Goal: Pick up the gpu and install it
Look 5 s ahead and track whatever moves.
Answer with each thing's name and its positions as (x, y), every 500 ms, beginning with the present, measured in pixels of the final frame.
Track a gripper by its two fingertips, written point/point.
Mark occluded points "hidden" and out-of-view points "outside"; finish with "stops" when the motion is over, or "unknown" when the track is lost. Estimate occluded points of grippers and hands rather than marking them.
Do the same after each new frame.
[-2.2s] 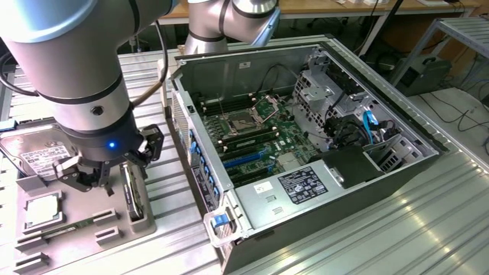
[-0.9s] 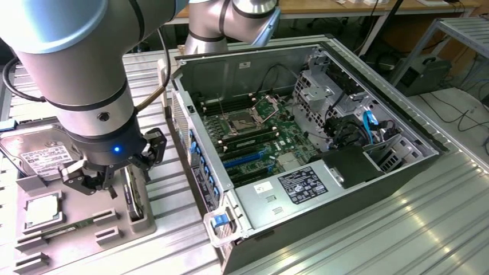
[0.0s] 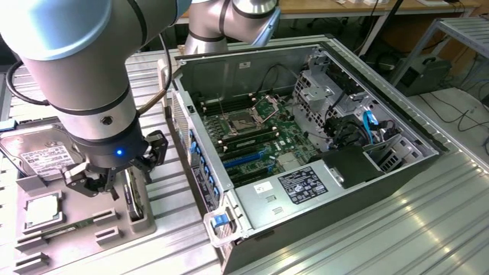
gripper: (147, 180)/(117, 195) (147, 181)/(118, 195) (147, 180)/(118, 194) (147, 180)/(118, 193) (147, 181)/(118, 193) (147, 181)/(118, 192) (145, 173)/(116, 184) (145, 175)/(117, 186) (143, 177)/(115, 188) stops

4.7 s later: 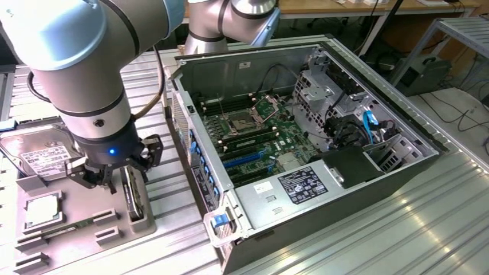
gripper: (144, 179)/(116, 189) (144, 180)/(116, 190) (144, 180)/(116, 190) (144, 180)/(116, 190) (144, 180)/(116, 190) (140, 182)/(120, 189) (140, 182)/(121, 189) (138, 183)/(123, 189) stops

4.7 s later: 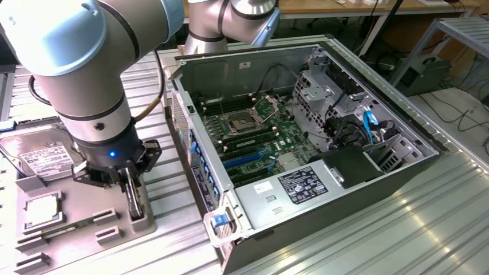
graphics card: (131, 189) (130, 188) (129, 184) (126, 178) (123, 171) (120, 164) (117, 157) (111, 143) (105, 129) (99, 114) (93, 99)
gripper: (136, 184)/(125, 188) (136, 184)/(125, 188) (134, 179)/(123, 183) (132, 173)/(120, 176) (129, 166)/(117, 169) (126, 158)/(114, 162) (124, 149)/(110, 153) (120, 140)/(107, 144) (116, 129)/(102, 133) (110, 110)/(94, 114) (105, 95)/(87, 98)

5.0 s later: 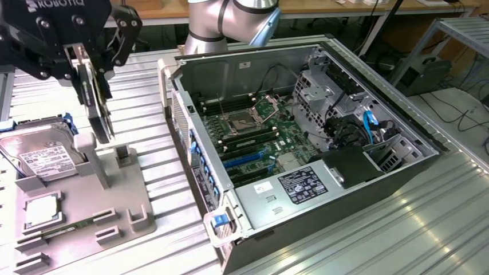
graphics card: (93, 99) (103, 98) (114, 96) (125, 94) (138, 91) (151, 89) (163, 87) (175, 85) (187, 83) (198, 81) (209, 79)
gripper: (105, 95)/(87, 98) (105, 94)/(88, 97) (117, 92)/(100, 95) (134, 89)/(118, 93) (146, 87)/(131, 90) (158, 85)/(143, 89) (170, 84)/(155, 87) (182, 82)/(168, 85) (192, 80)/(179, 83) (203, 79)/(189, 81) (211, 77)/(199, 80)

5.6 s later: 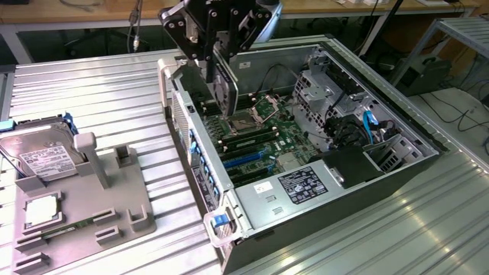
graphics card: (220, 78) (230, 76) (239, 75) (249, 74) (258, 73) (263, 73) (269, 73) (274, 73) (279, 73) (283, 73) (291, 71)
gripper: (221, 76)/(209, 78) (230, 74)/(218, 77) (240, 73)/(228, 75) (249, 71)/(238, 74) (257, 71)/(246, 73) (263, 70)/(252, 72) (266, 71)/(255, 73) (271, 71)/(260, 73) (275, 71)/(265, 73) (280, 70)/(270, 73) (288, 69)/(278, 71)

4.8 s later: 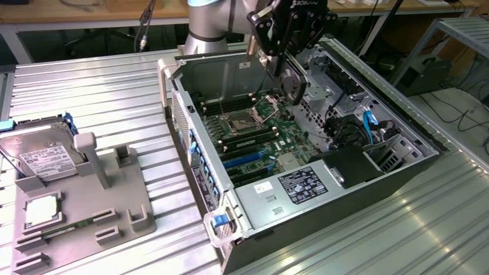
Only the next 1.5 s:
graphics card: (288, 72) (295, 71) (302, 70) (308, 69)
gripper: (285, 70)/(275, 72) (292, 69)/(282, 71) (299, 68)/(290, 70) (305, 67)/(295, 69)

